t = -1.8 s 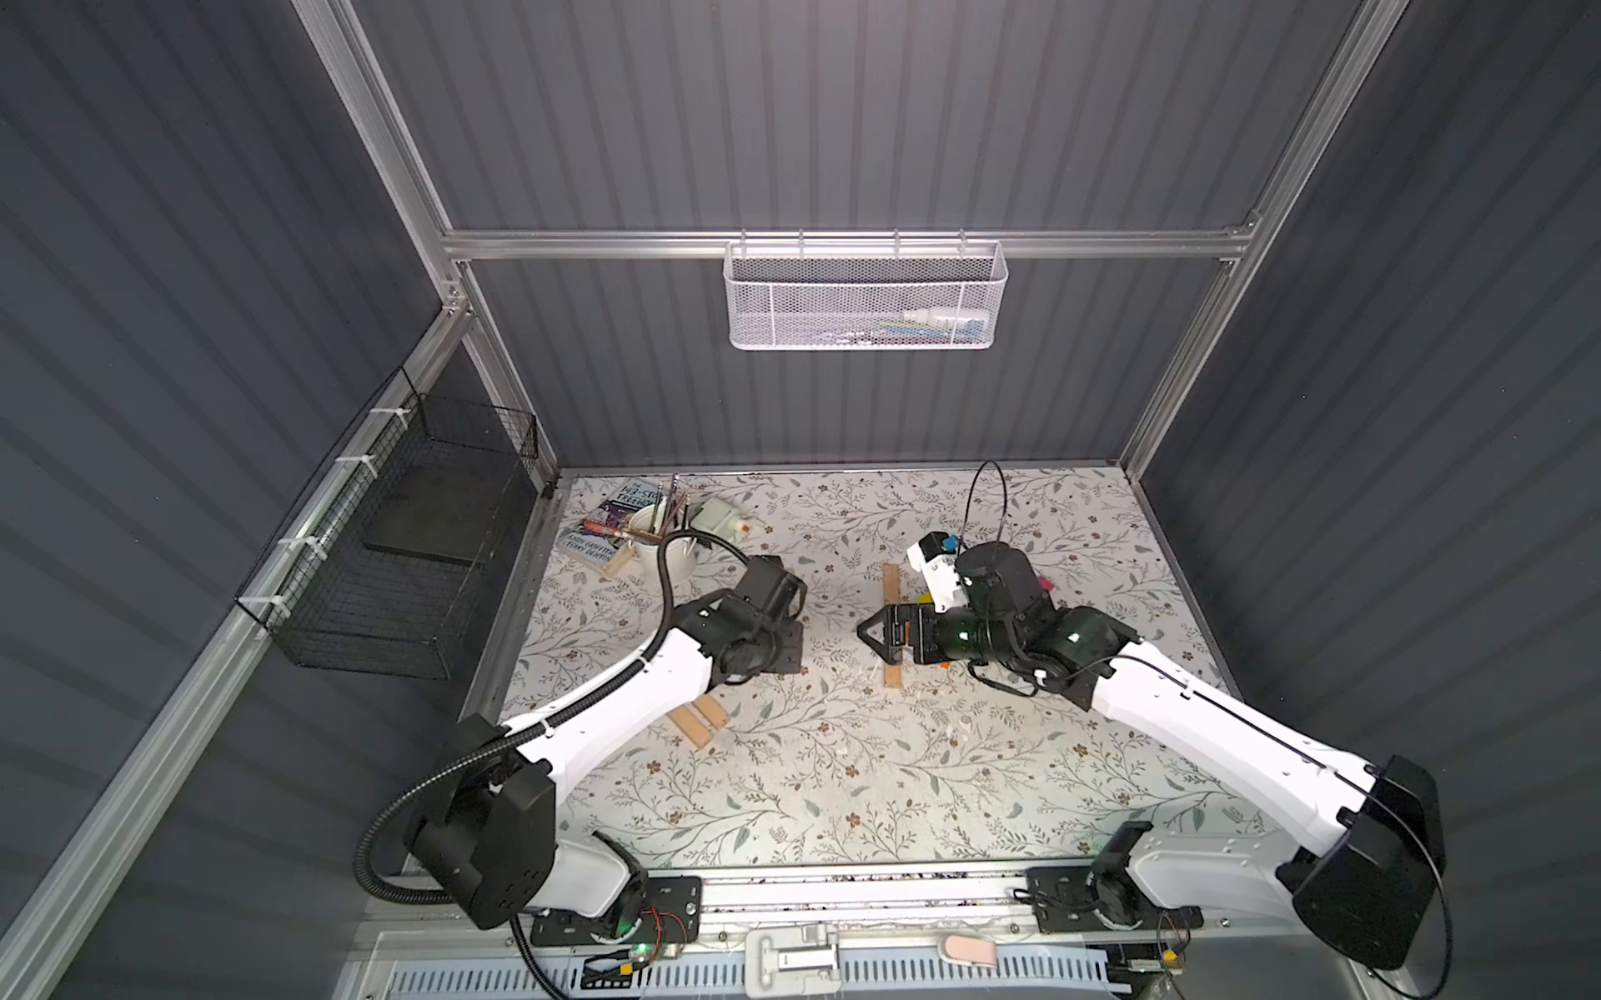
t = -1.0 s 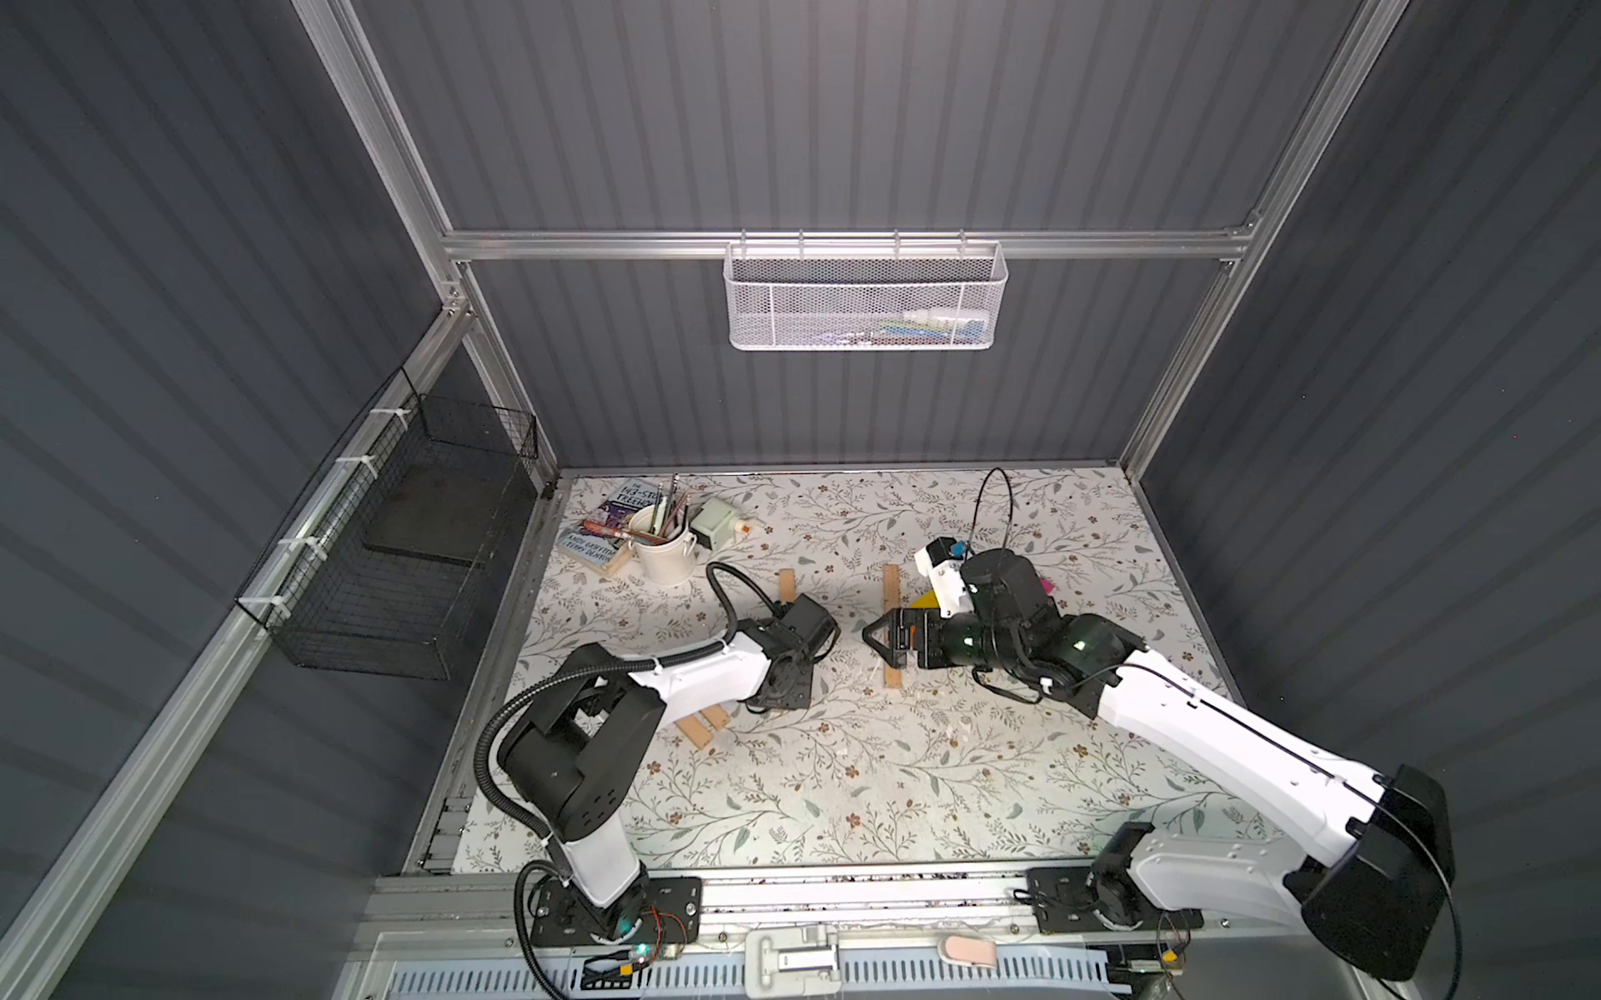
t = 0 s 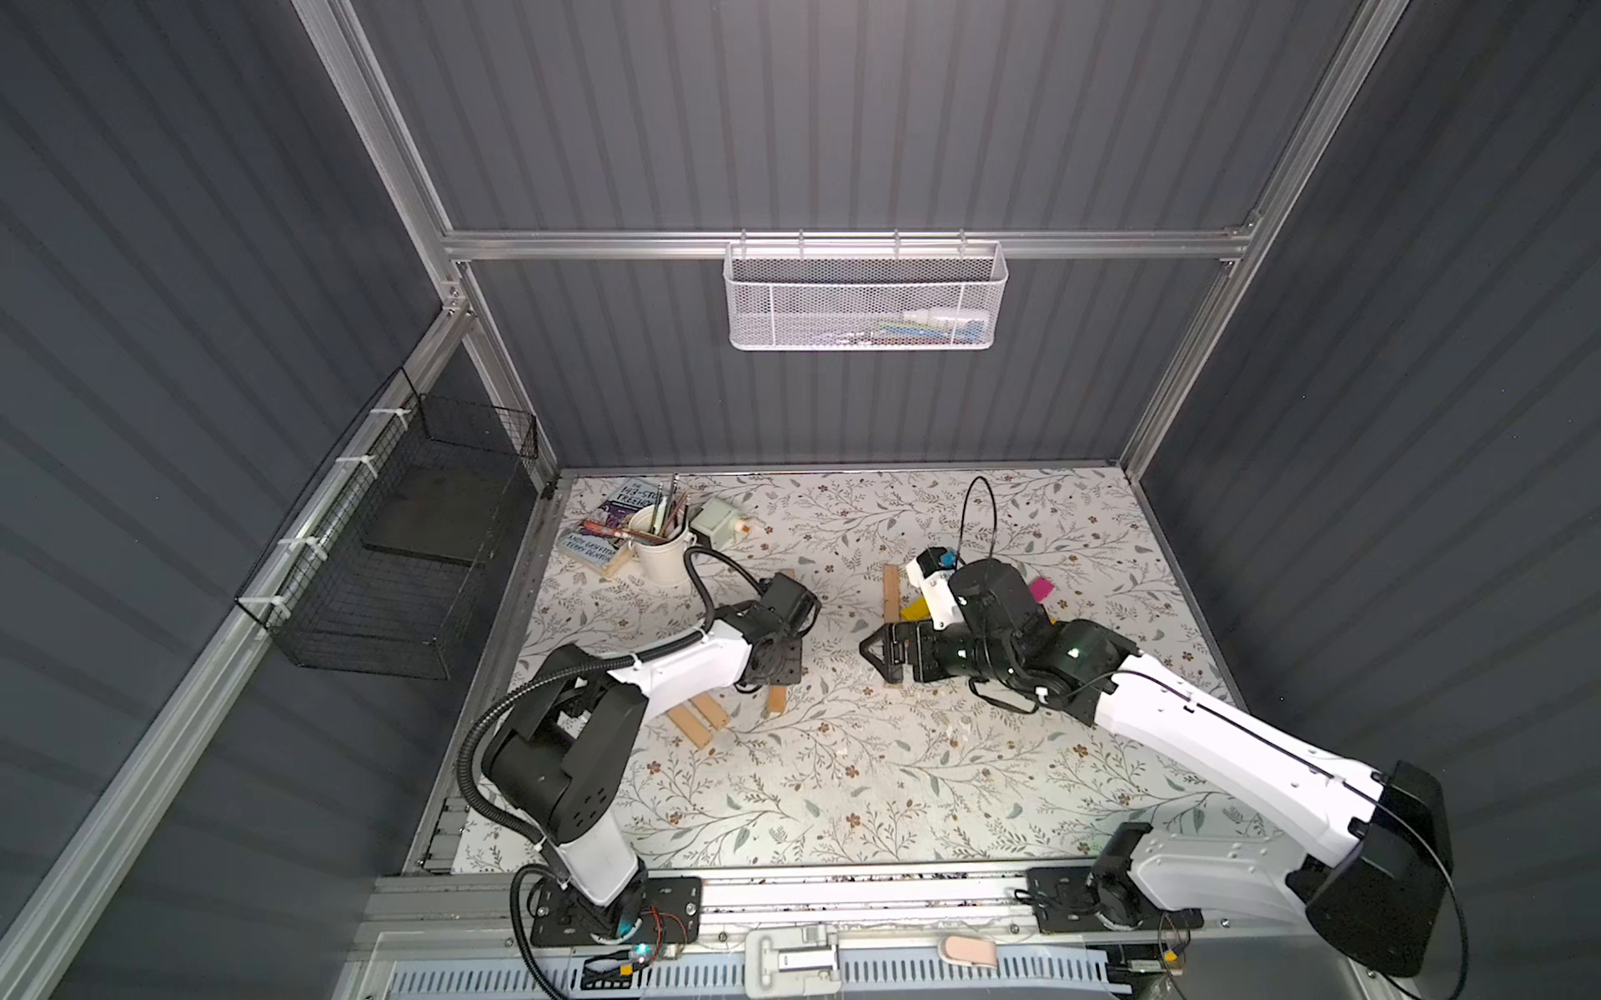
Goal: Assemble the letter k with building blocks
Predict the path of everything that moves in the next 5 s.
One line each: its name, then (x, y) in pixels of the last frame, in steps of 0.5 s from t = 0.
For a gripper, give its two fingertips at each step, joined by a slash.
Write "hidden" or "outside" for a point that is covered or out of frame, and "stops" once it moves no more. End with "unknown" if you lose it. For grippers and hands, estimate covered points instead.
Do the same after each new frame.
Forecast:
robot's left gripper: (763, 665)/(783, 666) (771, 675)/(790, 676) (775, 667)/(790, 667) (776, 662)/(791, 661) (774, 660)/(792, 659) (772, 658)/(796, 657) (775, 658)/(798, 657) (776, 658)/(799, 657) (774, 657)/(802, 656) (722, 637)/(757, 630) (689, 692)/(727, 681)

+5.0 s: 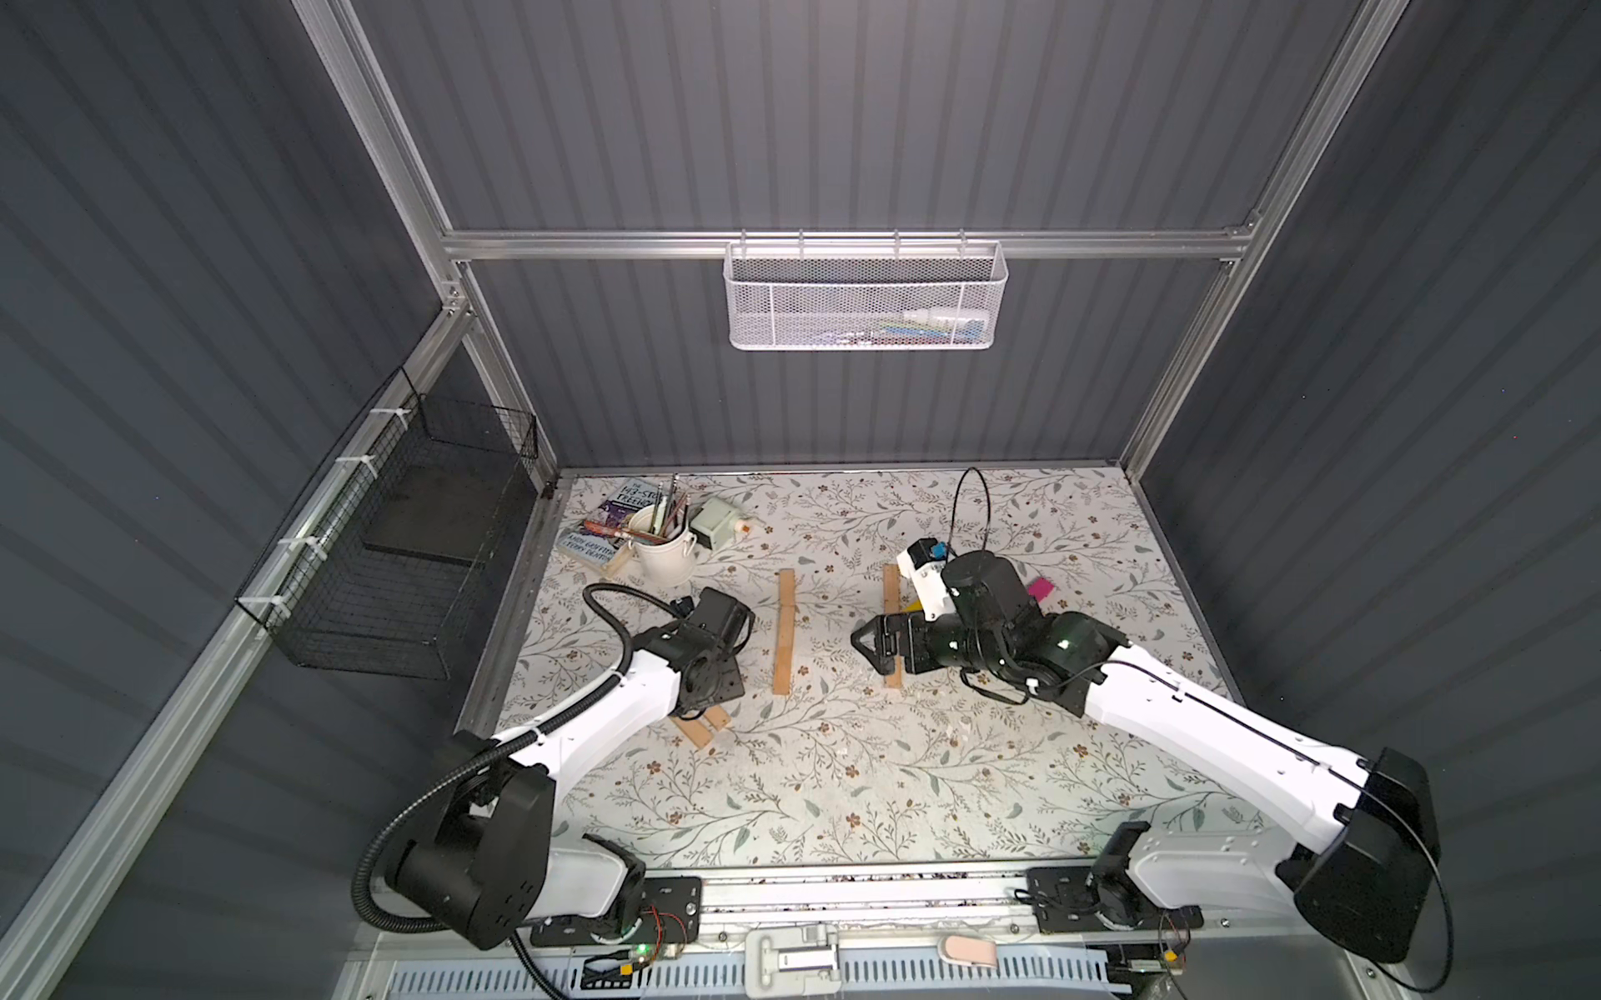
robot's left gripper: (689, 692)/(727, 681) (695, 705)/(728, 694) (703, 708)/(724, 700) (734, 669)/(748, 667) (819, 586)/(831, 591) (824, 603)/(834, 610) stops
robot's right gripper: (853, 640)/(905, 631) (854, 642)/(907, 632) (854, 642)/(907, 632) (856, 639)/(910, 629) (880, 632)/(934, 625) stops

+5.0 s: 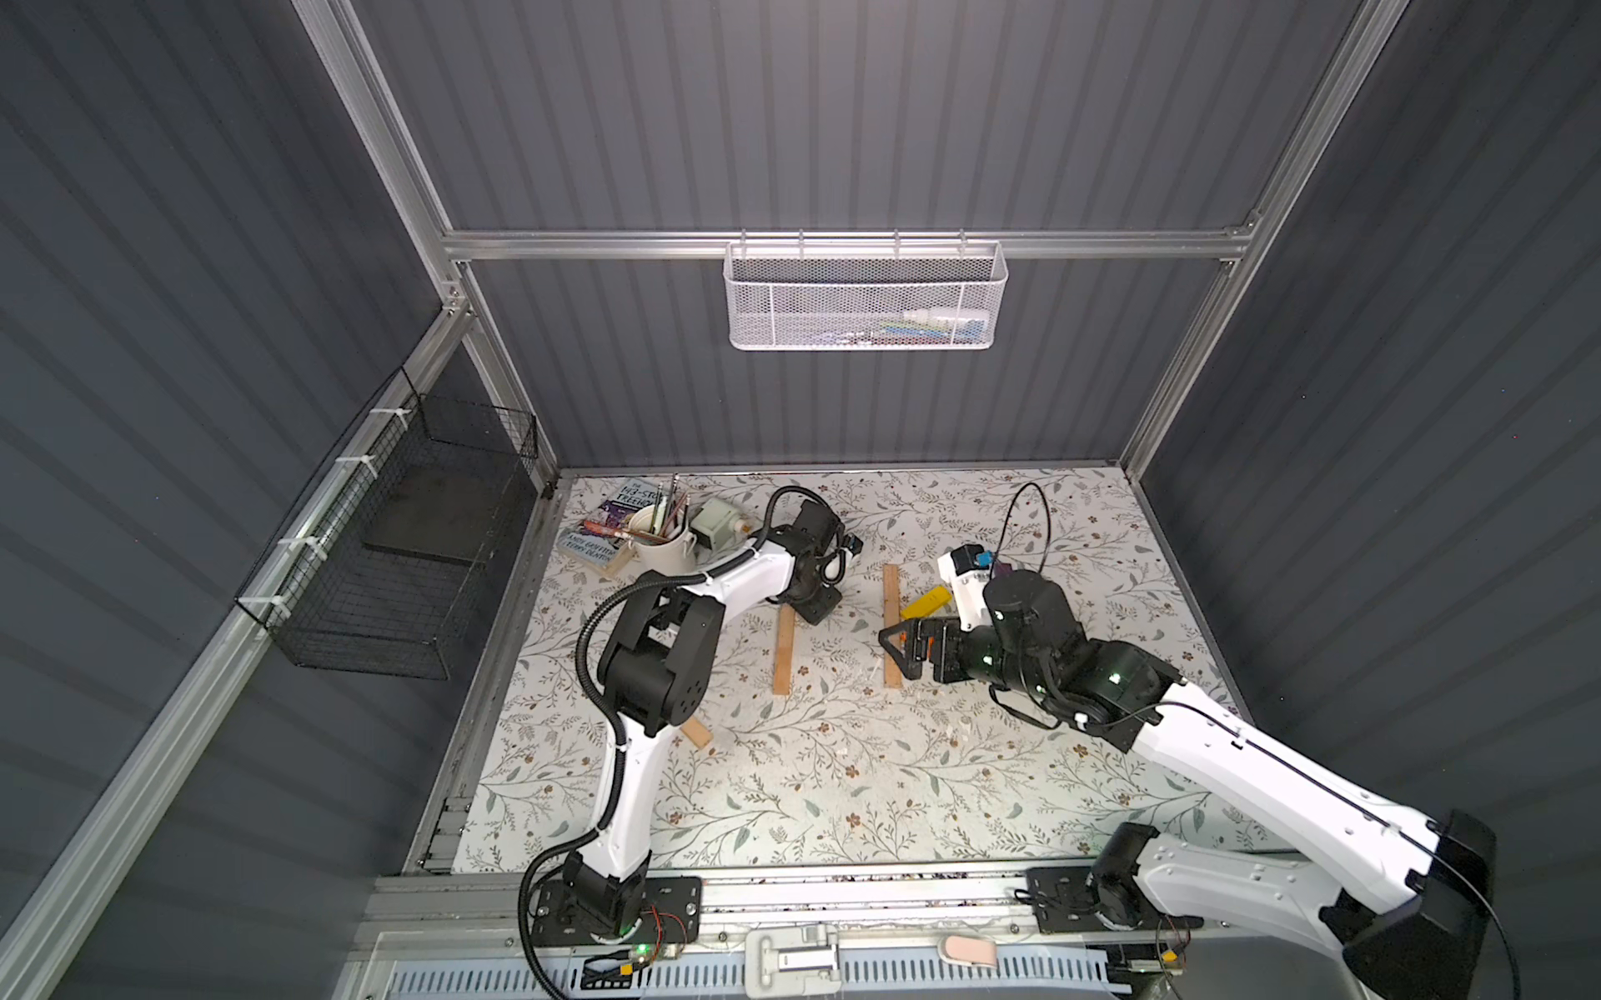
robot's left gripper: (812, 599)/(826, 612) (811, 597)/(826, 612) (810, 597)/(826, 612) (810, 597)/(825, 612) (809, 597)/(825, 612) (807, 575)/(833, 594) (713, 633)/(748, 628) (666, 720)/(698, 705) (680, 737)/(702, 725) (716, 704)/(731, 695) (821, 666)/(836, 661)
robot's right gripper: (880, 637)/(934, 633) (880, 637)/(933, 633) (879, 638)/(933, 633) (879, 638)/(933, 633) (878, 638)/(931, 634) (878, 639)/(931, 634) (872, 639)/(926, 634) (868, 644)/(923, 637) (868, 644)/(923, 637) (868, 642)/(922, 635) (912, 612)/(969, 618)

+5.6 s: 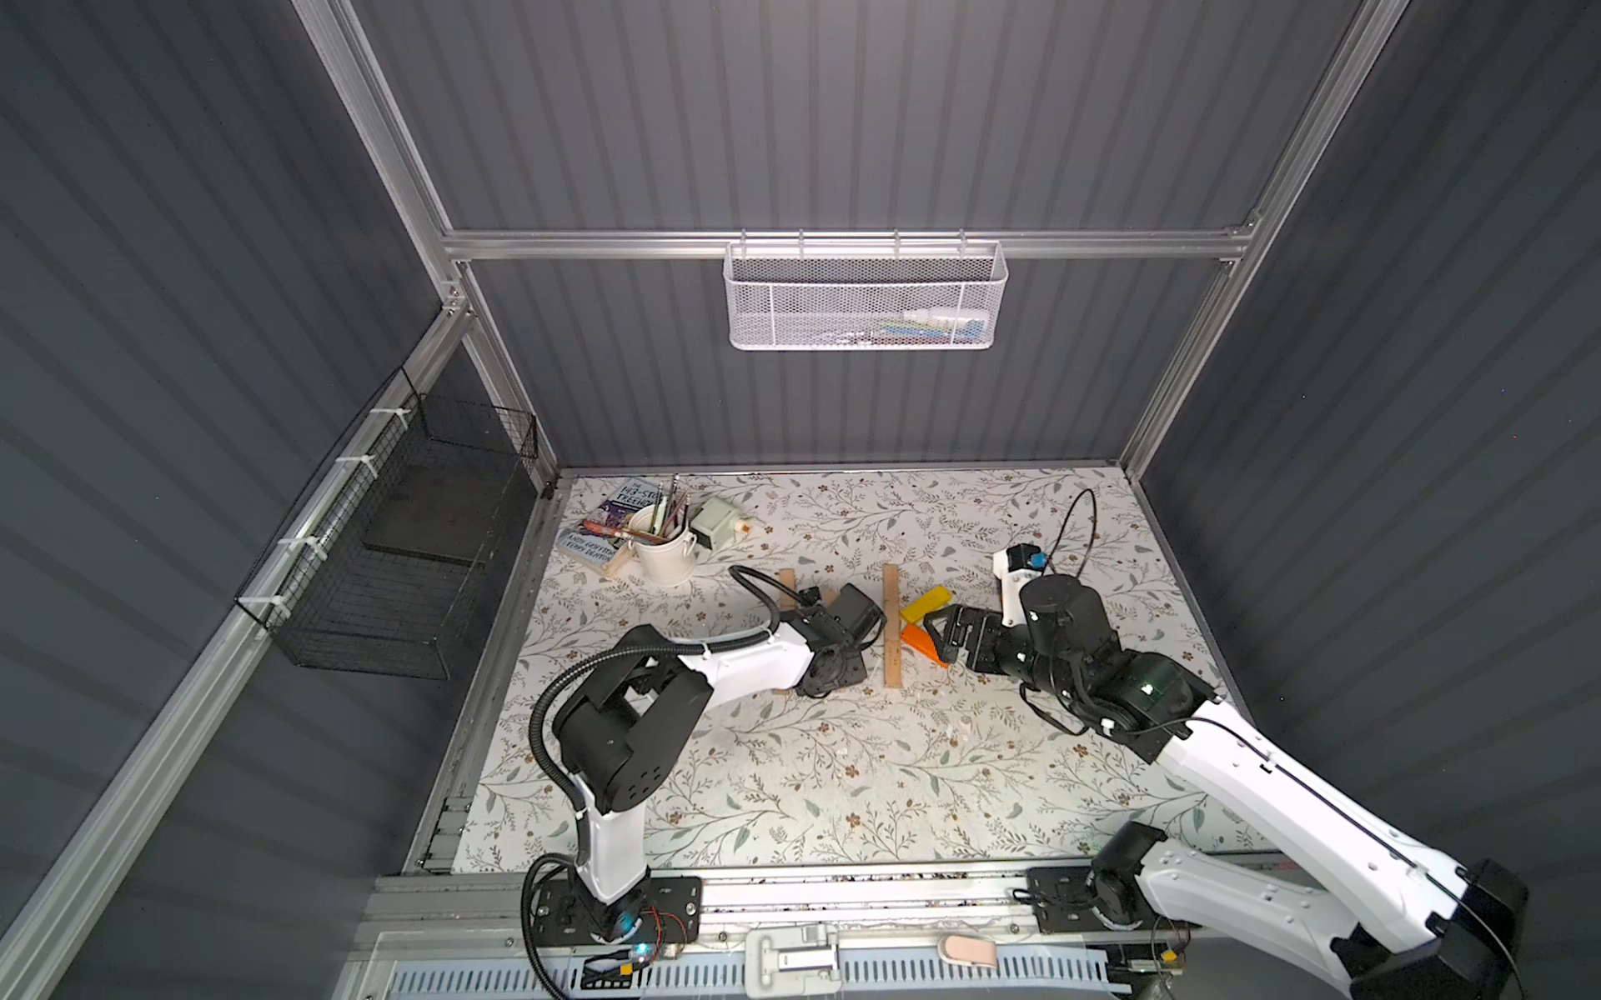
robot's left gripper: (823, 675)/(849, 668) (759, 608)/(788, 597) (696, 609)/(731, 618) (690, 643)/(740, 690) stops
robot's right gripper: (926, 619)/(983, 628) (901, 619)/(956, 626) (843, 656)/(879, 655) (822, 661)/(852, 659) (825, 666)/(840, 664) (820, 668)/(833, 661) (815, 657)/(826, 649) stops

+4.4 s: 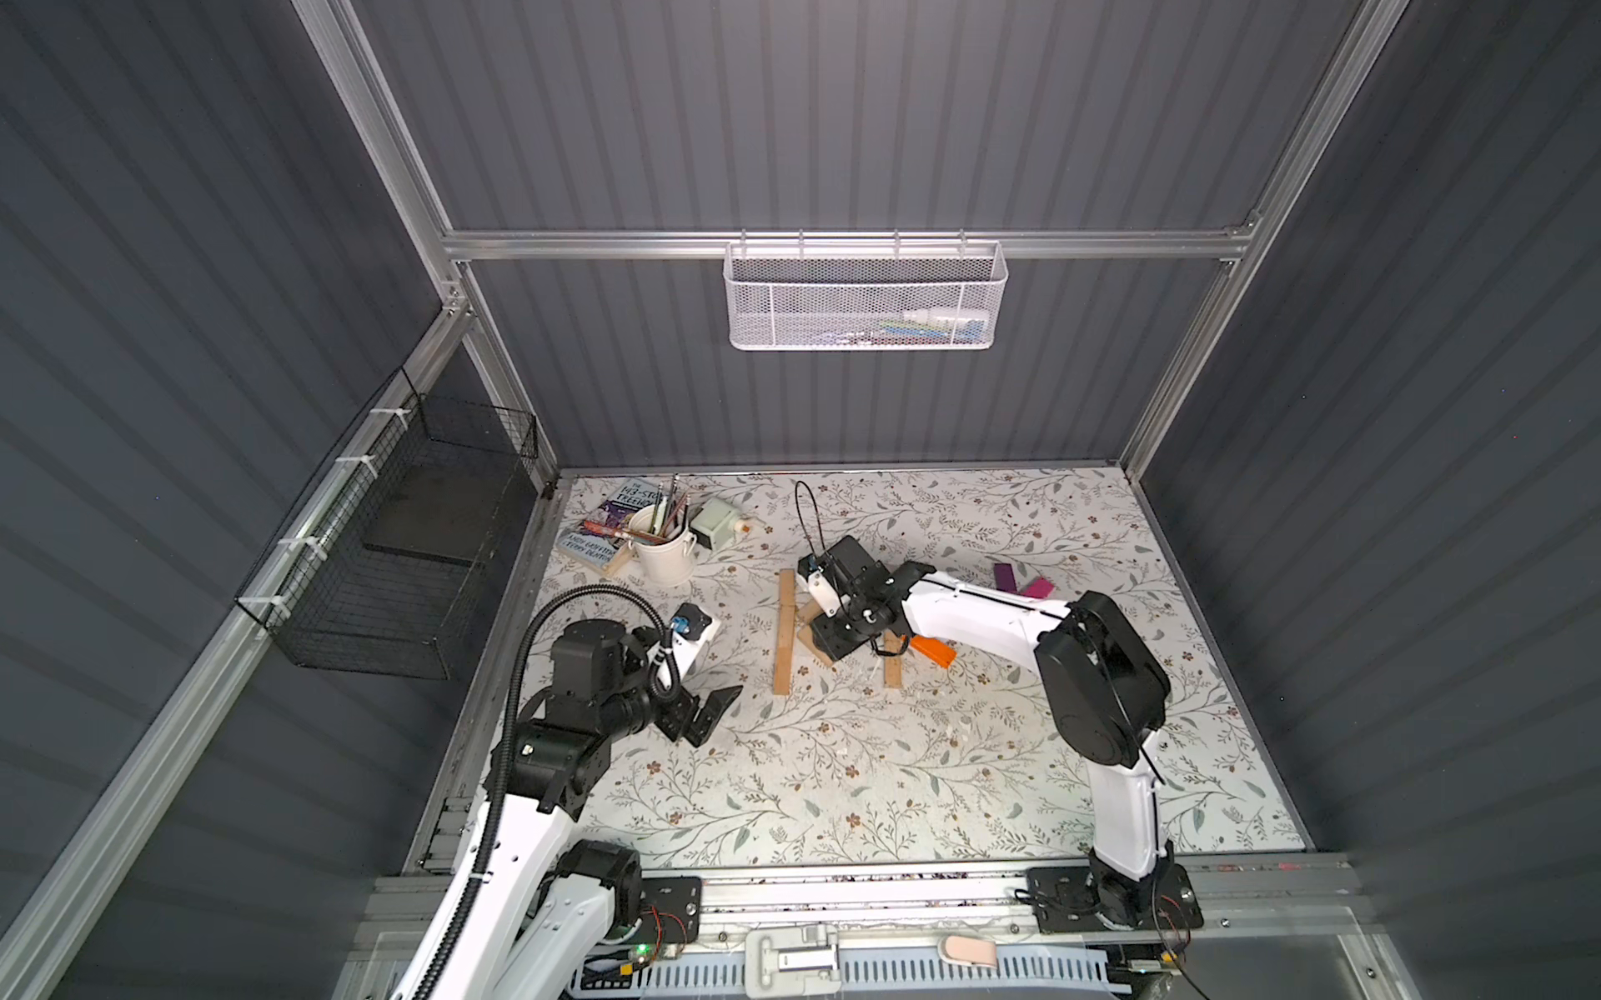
robot's left gripper: (687, 642)/(738, 689) (690, 643)/(740, 693) (690, 643)/(740, 692) (689, 643)/(739, 692) (689, 643)/(739, 692) (689, 644)/(739, 692) (689, 643)/(739, 692) (688, 643)/(738, 692) (688, 644)/(738, 692) (664, 624)/(727, 631) (633, 620)/(697, 622)
robot's right gripper: (814, 646)/(834, 632) (813, 657)/(830, 645) (810, 651)/(825, 640) (805, 645)/(823, 632) (807, 650)/(822, 639) (806, 647)/(819, 637) (805, 648)/(818, 638) (804, 648)/(818, 637) (799, 650)/(823, 632) (886, 584)/(945, 568) (1048, 583)/(1114, 602)

